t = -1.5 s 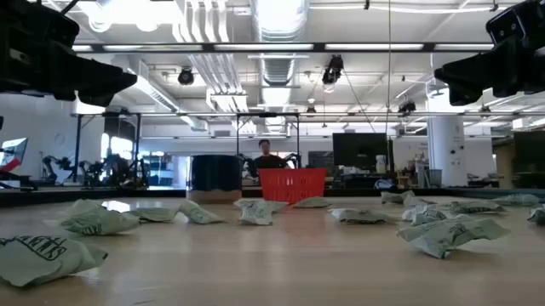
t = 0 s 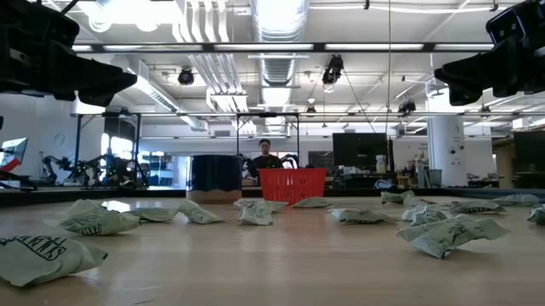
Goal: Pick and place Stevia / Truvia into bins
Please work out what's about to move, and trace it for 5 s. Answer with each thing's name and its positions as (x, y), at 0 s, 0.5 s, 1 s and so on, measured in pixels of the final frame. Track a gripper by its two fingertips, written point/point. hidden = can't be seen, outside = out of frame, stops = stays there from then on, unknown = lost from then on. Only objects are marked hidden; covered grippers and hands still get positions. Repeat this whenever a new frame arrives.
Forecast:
robot's left gripper: (134, 91)/(121, 87) (134, 91)/(121, 87) (134, 91)/(121, 87) (137, 30)/(128, 20) outside outside outside outside outside outside (212, 3)/outside
robot's right gripper: (441, 72)/(436, 75) (441, 69)/(436, 73) (441, 24)/(436, 32) (438, 16)/(433, 24) (438, 17)/(433, 26) (438, 18)/(433, 27) outside outside (417, 9)/(414, 16) (464, 109)/(463, 111) (494, 137)/(499, 138)

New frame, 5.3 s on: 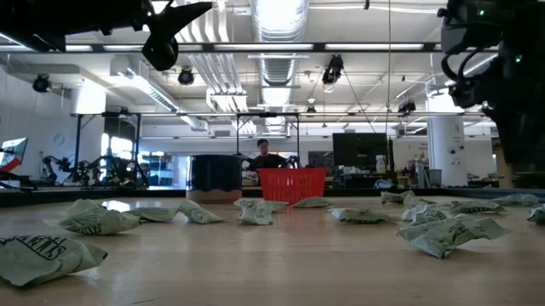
pale green sweetener packet: (517, 200) (517, 200) (517, 200) (512, 199) (466, 177) (353, 106) (313, 139) (290, 162) hidden hidden hidden
pale green sweetener packet: (89, 207) (89, 207) (89, 207) (89, 207) (89, 207) (89, 207) (89, 207) (89, 207) (89, 207) (89, 207) (112, 187)
robot's left gripper: (212, 2)/outside (212, 3)/outside (212, 4)/outside (213, 8)/outside (213, 14)/outside (213, 17)/outside (212, 19)/outside (212, 31)/(208, 10) (173, 119)/(169, 104) (115, 149)/(99, 144) (103, 201)/(81, 201)
robot's right gripper: (514, 164)/(521, 165) (509, 182)/(518, 179) (505, 201)/(512, 196) (507, 207)/(509, 204) (467, 192)/(467, 192) (343, 105)/(343, 105) (306, 139)/(306, 139) (290, 150)/(293, 152) (291, 116)/(294, 124) (308, 94)/(307, 106) (323, 57)/(320, 71)

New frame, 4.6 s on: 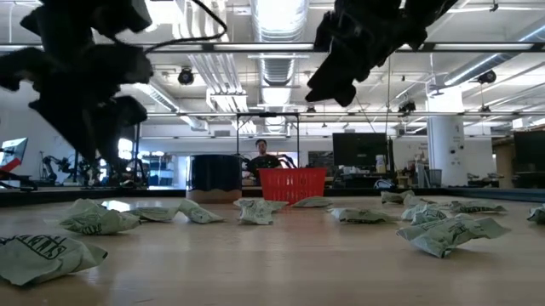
pale green sweetener packet: (89, 207) (118, 182) (148, 157) (183, 138) (237, 138) (291, 138) hidden hidden hidden hidden hidden
pale green sweetener packet: (419, 202) (419, 202) (419, 202) (419, 202) (419, 202) (419, 202) (419, 202) (419, 202) (420, 202) (421, 200) (414, 189)
robot's left gripper: (110, 164)/(92, 161) (99, 205)/(76, 205) (86, 212)/(82, 212) (204, 123)/(204, 123) (272, 119)/(272, 119) (295, 148)/(295, 148) (289, 143)/(293, 146) (275, 99)/(279, 95) (262, 38)/(264, 27) (261, 46)/(264, 36) (260, 53)/(264, 43)
robot's right gripper: (310, 85)/(308, 98) (325, 54)/(322, 68) (329, 56)/(327, 69) (372, 88)/(370, 100) (425, 129)/(423, 137) (436, 135)/(435, 143) (427, 140)/(426, 146) (422, 167)/(418, 167) (423, 192)/(422, 190) (424, 210)/(429, 206) (424, 201)/(425, 201)

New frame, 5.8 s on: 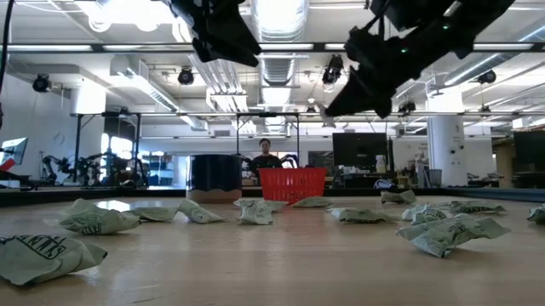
pale green sweetener packet: (326, 116) (294, 141) hidden hidden hidden hidden hidden hidden hidden hidden hidden
pale green sweetener packet: (250, 203) (250, 203) (250, 203) (250, 203) (249, 201) (248, 196) (260, 149) (278, 129) hidden hidden hidden
robot's left gripper: (256, 63)/(259, 54) (224, 91)/(225, 83) (226, 132)/(229, 125) (232, 160)/(236, 155) (250, 199)/(255, 198) (247, 208)/(250, 208) (266, 132)/(266, 132) (278, 135)/(278, 135) (284, 131)/(290, 129) (269, 96)/(274, 88) (254, 77)/(259, 65)
robot's right gripper: (327, 116)/(327, 116) (299, 144)/(301, 144) (295, 124)/(298, 125) (340, 91)/(341, 95) (378, 77)/(379, 84) (389, 79)/(389, 87) (391, 88)/(391, 95) (404, 126)/(406, 131) (406, 152)/(408, 155) (397, 184)/(397, 183) (388, 204)/(389, 203)

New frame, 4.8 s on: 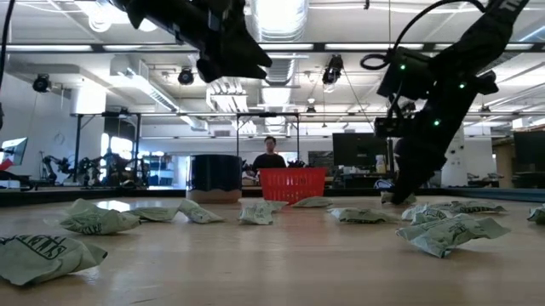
pale green sweetener packet: (398, 198) (383, 185) (336, 157) (298, 135) hidden hidden hidden hidden hidden hidden hidden
pale green sweetener packet: (152, 214) (152, 214) (152, 214) (152, 214) (152, 214) (157, 212) (200, 177) (267, 122) (274, 126) (284, 136) hidden
pale green sweetener packet: (97, 223) (97, 223) (97, 223) (97, 223) (97, 223) (102, 221) (107, 222) (112, 224) stops
pale green sweetener packet: (92, 212) (92, 212) (92, 212) (92, 212) (92, 212) (98, 207) (121, 208) (156, 212) stops
pale green sweetener packet: (199, 212) (199, 212) (199, 212) (199, 212) (199, 212) (202, 212) (211, 212) (226, 212) stops
robot's left gripper: (265, 74)/(269, 64) (207, 107)/(208, 96) (195, 148)/(197, 140) (182, 157)/(179, 145) (144, 195)/(135, 187) (147, 229)/(139, 227) (177, 204)/(176, 204) (266, 125)/(266, 125) (273, 128)/(274, 128) (281, 143)/(286, 142) (273, 98)/(279, 94)
robot's right gripper: (395, 205)/(397, 202) (371, 186)/(371, 186) (313, 124)/(313, 124) (282, 139)/(283, 140) (281, 132)/(285, 135) (318, 107)/(319, 111) (361, 68)/(361, 74) (402, 80)/(401, 85) (445, 124)/(444, 130) (468, 159)/(473, 168) (454, 191)/(461, 196)

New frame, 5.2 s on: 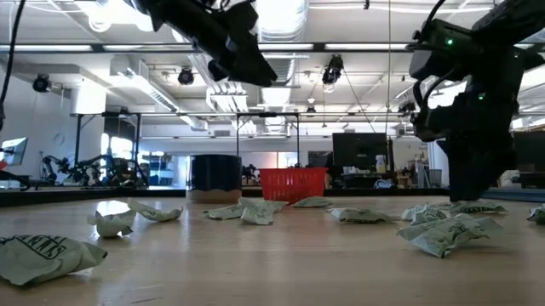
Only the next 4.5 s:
pale green sweetener packet: (443, 209) (442, 209) (397, 180) (353, 151) (308, 122) hidden hidden hidden hidden hidden
robot's left gripper: (268, 83)/(273, 78) (262, 69)/(267, 63) (258, 74)/(262, 67) (223, 94)/(225, 87) (183, 125)/(183, 117) (171, 126)/(170, 116) (17, 154)/outside outside outside (41, 206)/(39, 207)
robot's right gripper: (458, 208)/(467, 212) (438, 211)/(448, 212) (430, 204)/(431, 204) (349, 144)/(349, 144) (303, 121)/(303, 121) (295, 151)/(297, 152) (297, 120)/(298, 126) (300, 95)/(298, 104) (322, 89)/(320, 99) (421, 78)/(417, 88)

